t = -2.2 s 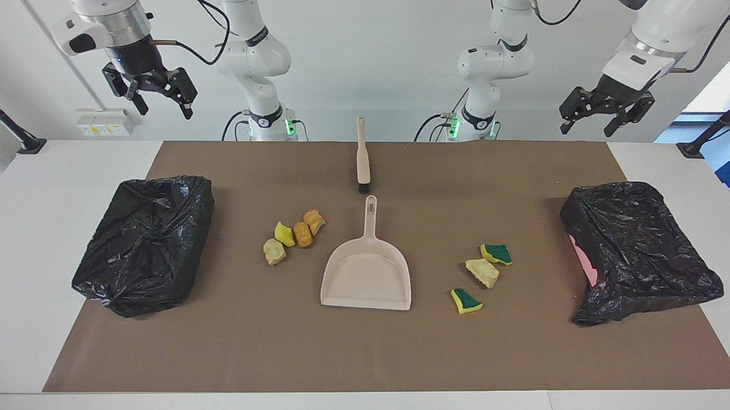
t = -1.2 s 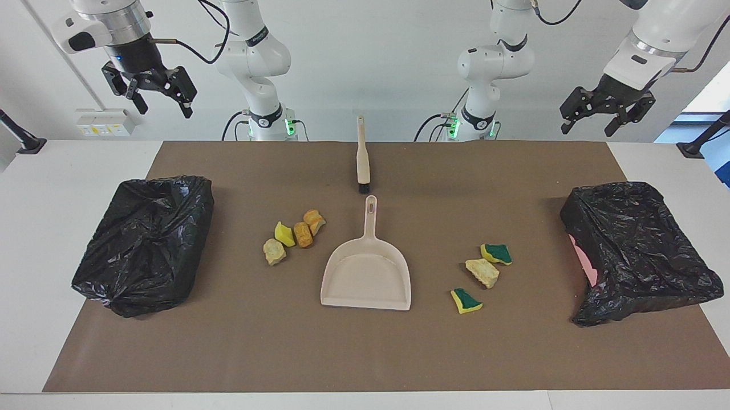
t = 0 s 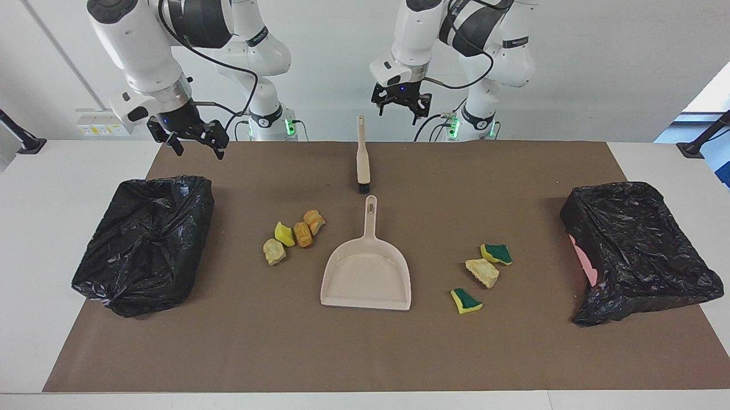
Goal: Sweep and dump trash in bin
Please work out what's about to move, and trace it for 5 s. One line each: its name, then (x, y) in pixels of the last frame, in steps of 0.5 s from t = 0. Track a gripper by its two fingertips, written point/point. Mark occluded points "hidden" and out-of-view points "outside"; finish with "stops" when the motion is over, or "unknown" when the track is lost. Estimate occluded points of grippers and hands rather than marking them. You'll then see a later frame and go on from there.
beige dustpan: (366, 266) (366, 266) (366, 266) (366, 266) (366, 266) (366, 266) (366, 266) (368, 265) (372, 254) (377, 235) (387, 228)
beige hand brush: (363, 156) (363, 156) (363, 156) (363, 156) hidden (400, 163) (423, 171) (469, 193) (503, 215) (528, 236) (525, 249)
robot's left gripper: (382, 115)/(412, 123) (353, 138)/(380, 143) (346, 135)/(371, 137) (347, 134)/(369, 135) (360, 140)/(367, 140) (395, 138)/(402, 138) (438, 152)/(446, 152) (479, 174)/(487, 174) (499, 195)/(507, 195) (522, 216)/(531, 216) (524, 239)/(532, 239)
robot's right gripper: (182, 153)/(219, 157) (229, 194)/(264, 199) (285, 205)/(318, 211) (331, 215)/(362, 221) (347, 218)/(379, 222) (352, 221)/(383, 223) (356, 223)/(382, 224) (365, 222)/(375, 222) (352, 218)/(361, 212) (331, 212)/(335, 203) (352, 212)/(356, 203)

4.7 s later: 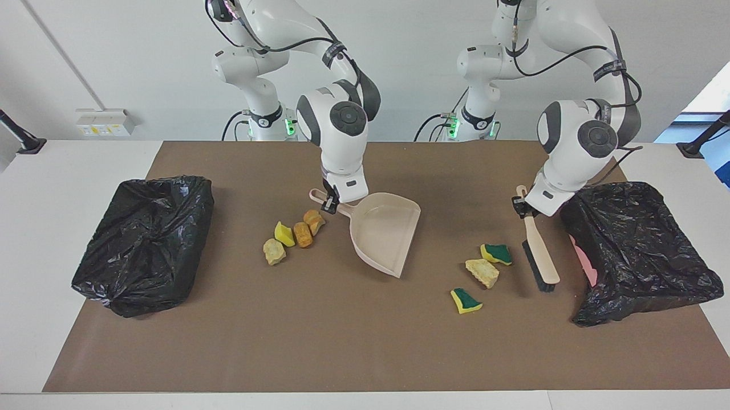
beige dustpan: (379, 229) (392, 228) (400, 228) stops
beige hand brush: (537, 244) (519, 252) (505, 256) (419, 223) (460, 242) (498, 266) (515, 297) (502, 295) (464, 250) (447, 221) (453, 211)
green and yellow sponge: (495, 254) (489, 250) (483, 246) (432, 215) (432, 216) (432, 216) (432, 216) (432, 216) (432, 216) (428, 215) (420, 213)
green and yellow sponge: (465, 301) (465, 301) (465, 301) (465, 301) (465, 301) (465, 301) (465, 301) (458, 296) (427, 260) (414, 234) (422, 235)
pale yellow bread wedge: (482, 272) (482, 272) (480, 271) (390, 233) (394, 238) (397, 243) (397, 243) (397, 243) (394, 240) stops
robot's left gripper: (527, 227)/(536, 227) (521, 238)/(530, 239) (490, 219)/(498, 221) (429, 194)/(436, 198) (446, 199)/(454, 202) (511, 234)/(520, 237) (530, 271)/(539, 276) (525, 273)/(533, 278) (488, 232)/(494, 239) (463, 195)/(469, 201) (471, 184)/(479, 187)
robot's right gripper: (339, 213)/(343, 205) (356, 210)/(360, 202) stops

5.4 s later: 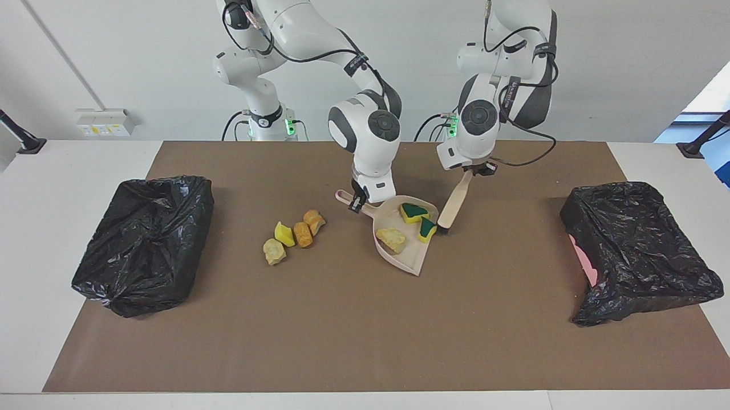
beige dustpan: (400, 228) (400, 228) (400, 228) (399, 229) (384, 232) (310, 218) (193, 196) (111, 205) (102, 204) (92, 180) (150, 178)
beige hand brush: (456, 197) (436, 181) (439, 180) (458, 180) (456, 179) (425, 170) (395, 159) (386, 157) stops
green and yellow sponge: (413, 212) (388, 219) (388, 219) (387, 220) (374, 221) (303, 205) (191, 183) (111, 192) (131, 199) (168, 205) hidden
green and yellow sponge: (427, 230) (413, 220) (414, 218) (417, 216) (406, 218) (340, 203) (231, 180) (150, 190) (157, 197) (178, 203) hidden
pale yellow bread wedge: (391, 238) (391, 238) (391, 238) (390, 240) (373, 242) (295, 227) (178, 206) (104, 215) (136, 219) (176, 222) hidden
robot's left gripper: (465, 169)/(473, 172) (448, 157)/(454, 160) (459, 153)/(466, 156) (465, 153)/(473, 154) (445, 150)/(453, 150) (400, 144)/(407, 144) (383, 136)/(390, 136) (376, 139)/(383, 138) (367, 145)/(390, 145) (408, 166)/(440, 170) (498, 150)/(537, 154)
robot's right gripper: (356, 213)/(360, 205) (356, 213)/(360, 205) (356, 212)/(360, 205) (355, 213)/(359, 205) (323, 213)/(329, 205) (224, 172)/(233, 163) (92, 172)/(102, 164) (38, 184)/(46, 175) (52, 186)/(57, 175) (16, 144)/(22, 132) (85, 109)/(98, 103)

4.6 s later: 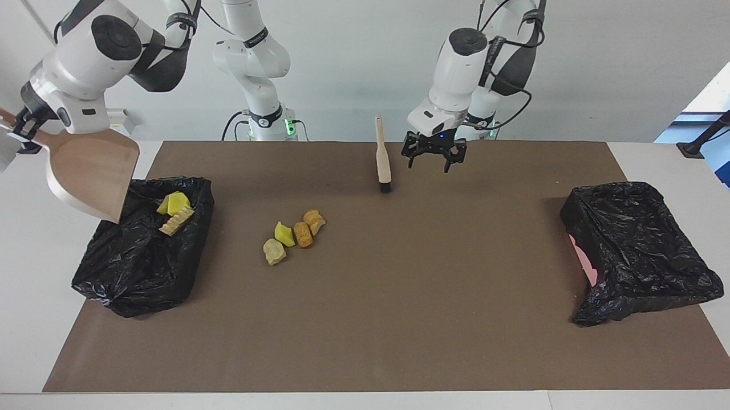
beige dustpan: (87, 170) (166, 180) (254, 210) (312, 249) (362, 284) (380, 291) (386, 290) stops
robot's left gripper: (422, 165)/(456, 170) (520, 148)/(560, 151) (559, 148)/(601, 153) (575, 148)/(618, 153) (582, 146)/(627, 153) (580, 144)/(625, 150) (576, 141)/(621, 148) (570, 144)/(616, 150) (495, 181)/(538, 188) (415, 206)/(452, 214) (383, 231)/(417, 237)
robot's right gripper: (14, 126)/(22, 116) (112, 115)/(125, 110) (242, 155)/(255, 154) (324, 208)/(336, 209) (364, 238)/(375, 238) (378, 242)/(389, 242) (360, 204)/(393, 203) (373, 122)/(402, 118) (367, 135)/(393, 131) (373, 136)/(388, 134) (375, 137)/(383, 137)

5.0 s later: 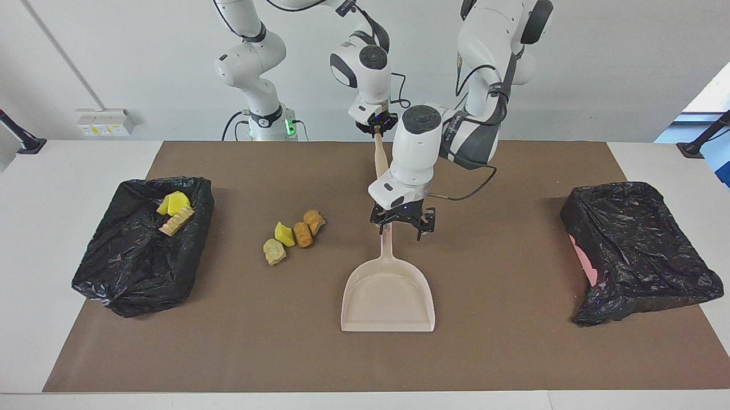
beige dustpan: (388, 289) (388, 289) (388, 289) (388, 289) (388, 290) (392, 283) (409, 257) (411, 238) (405, 232) (400, 228) (396, 225)
beige hand brush: (381, 156) (333, 156) (261, 182) (250, 226) (275, 231) (277, 227) (268, 205) (280, 208) (314, 209) (353, 205) (376, 202)
pale yellow lumpy chunk: (274, 252) (274, 252) (274, 252) (274, 251) (294, 246) (304, 242) (308, 241) (308, 241) (335, 241) (371, 241) (394, 241)
bright yellow sponge piece: (284, 233) (284, 233) (284, 233) (284, 233) (296, 225) (309, 223) (314, 222) (314, 222) (341, 225) (378, 228) (403, 230)
brown oval nugget: (302, 233) (302, 233) (302, 233) (303, 233) (311, 231) (324, 227) (328, 226) (328, 226) (351, 221) (381, 215) (400, 210)
small golden croissant: (314, 221) (314, 221) (314, 221) (314, 221) (318, 218) (325, 213) (327, 212) (327, 212) (332, 209) (337, 205) (341, 203)
robot's left gripper: (383, 233)/(417, 239) (373, 247)/(405, 251) (374, 248)/(405, 251) (379, 249)/(400, 251) (389, 247)/(400, 249) (425, 229)/(435, 234) (445, 218)/(452, 226) (442, 213)/(446, 222) (427, 212)/(429, 220) (428, 213)/(430, 221) (434, 213)/(435, 221)
robot's right gripper: (374, 137)/(381, 136) (331, 129)/(338, 128) (253, 153)/(262, 153) (232, 199)/(241, 198) (269, 201)/(277, 199) (252, 186)/(260, 185) (255, 168)/(264, 167) (276, 185)/(284, 183) (308, 189)/(315, 188) (369, 182)/(377, 180) (333, 156)/(341, 155)

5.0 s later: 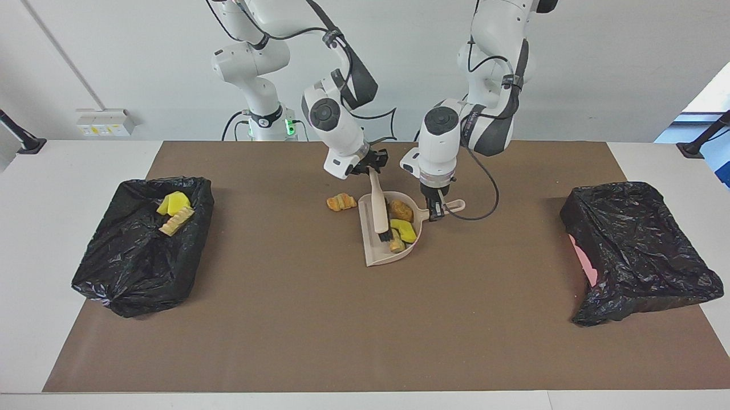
beige dustpan: (396, 226) (399, 218) (400, 213) (404, 213) (422, 212) (461, 210) (519, 214) (570, 214) (619, 213) (668, 212) (683, 209)
beige hand brush: (379, 203) (338, 187) (336, 185) (357, 184) (350, 163) (360, 158) (364, 164) stops
pale yellow lumpy chunk: (395, 241) (389, 233) (387, 228) (391, 228) (408, 229) (447, 227) (516, 232) (576, 233) (631, 232) (686, 231) (684, 230)
bright yellow sponge piece: (403, 230) (402, 224) (401, 220) (406, 220) (423, 221) (462, 218) (527, 220) (584, 219) (637, 217) (691, 215) (702, 212)
brown oval nugget: (400, 211) (401, 203) (401, 198) (409, 200) (428, 201) (467, 198) (522, 199) (573, 198) (621, 196) (669, 194) (680, 188)
small golden croissant: (341, 203) (341, 203) (352, 199) (386, 199) (416, 200) (453, 196) (511, 199) (561, 200) (608, 198) (655, 197) (627, 206)
robot's left gripper: (433, 213)/(435, 221) (435, 208)/(436, 216) (435, 203)/(435, 211) (438, 204)/(439, 212) (455, 207)/(456, 215) (499, 201)/(501, 209) (561, 199)/(566, 207) (618, 198)/(626, 206) (678, 194)/(690, 202) (716, 183)/(729, 191) outside
robot's right gripper: (337, 158)/(345, 157) (312, 147)/(320, 147) (347, 165)/(355, 164) (376, 158)/(383, 157) (337, 131)/(345, 131) (355, 132)/(362, 132) (360, 142)/(367, 143) (359, 145)/(372, 145) (346, 163)/(375, 164) (297, 184)/(330, 188) (210, 174)/(247, 181)

